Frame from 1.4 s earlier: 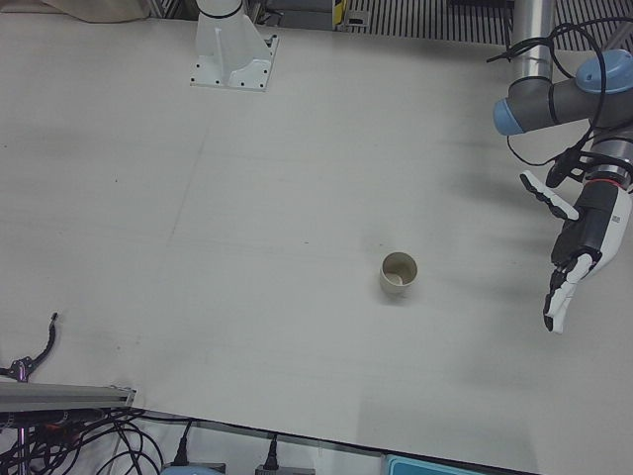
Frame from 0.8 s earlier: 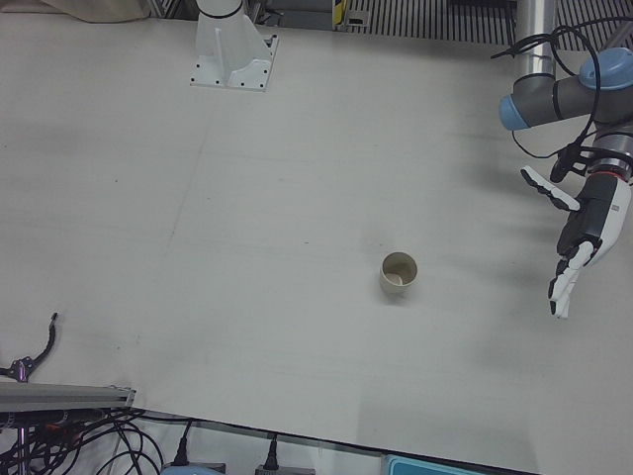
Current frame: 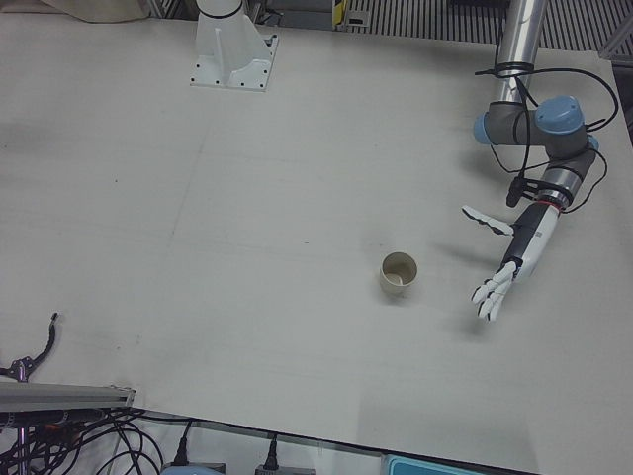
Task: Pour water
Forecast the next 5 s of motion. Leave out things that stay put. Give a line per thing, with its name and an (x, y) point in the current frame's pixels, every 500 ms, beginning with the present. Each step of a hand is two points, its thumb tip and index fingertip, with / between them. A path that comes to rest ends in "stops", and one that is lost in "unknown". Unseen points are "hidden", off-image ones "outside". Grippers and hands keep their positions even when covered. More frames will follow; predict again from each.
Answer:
beige cup: (399, 272) (399, 272) (399, 272) (398, 272) (397, 270) (393, 268) (380, 263) (369, 258) (366, 257) stops
right robot hand: (464, 208)/(474, 301) (440, 216)/(445, 306) (416, 225)/(417, 311) (394, 233)/(392, 313) (386, 241)/(385, 295) (378, 246)/(376, 281) (373, 243)/(362, 277) (368, 240)/(351, 273) (365, 239)/(349, 271) stops

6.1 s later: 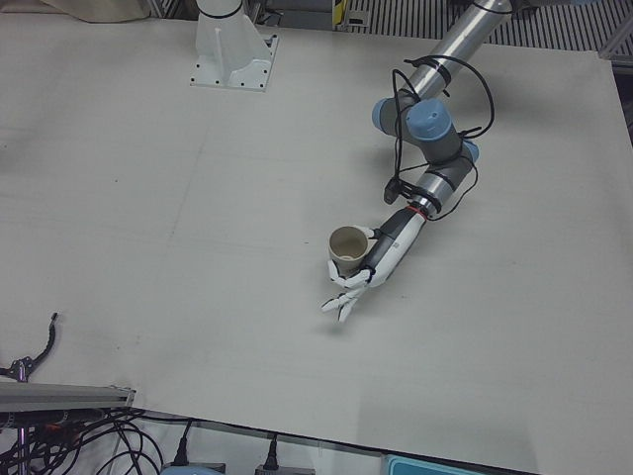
beige cup: (348, 248) (254, 226) (167, 206) (138, 201) (127, 199) (175, 207) (224, 216) (304, 234) (336, 243) (365, 251) (384, 256)
right robot hand: (348, 230)/(330, 262) (256, 209)/(235, 239) (172, 189)/(148, 218) (144, 184)/(118, 212) (134, 181)/(106, 210) (180, 189)/(155, 218) (227, 197)/(204, 227) (305, 215)/(286, 247) (330, 216)/(318, 255) (353, 217)/(348, 262) (367, 218)/(367, 267)

